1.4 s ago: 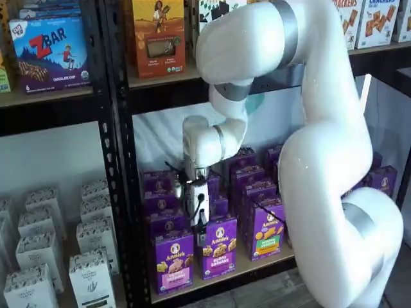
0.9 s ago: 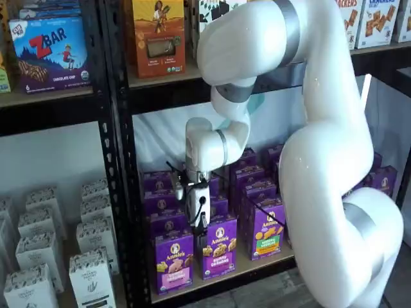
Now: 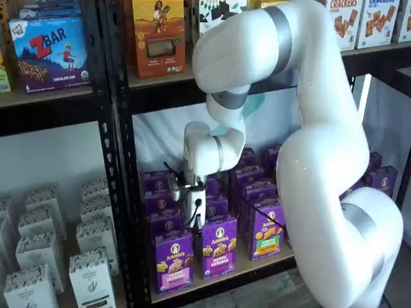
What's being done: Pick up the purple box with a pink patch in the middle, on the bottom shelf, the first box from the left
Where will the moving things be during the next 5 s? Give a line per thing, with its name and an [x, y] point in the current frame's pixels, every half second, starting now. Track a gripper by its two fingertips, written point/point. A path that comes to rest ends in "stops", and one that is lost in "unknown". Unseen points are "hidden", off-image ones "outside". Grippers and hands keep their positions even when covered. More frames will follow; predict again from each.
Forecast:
robot gripper: [198, 248]/[192, 234] [191, 244]/[185, 230] [185, 240]/[180, 227] [185, 241]/[180, 227] [186, 245]/[180, 231] [186, 248]/[180, 234] [186, 252]/[180, 238] [185, 257]/[179, 243] [184, 258]/[180, 247] stops

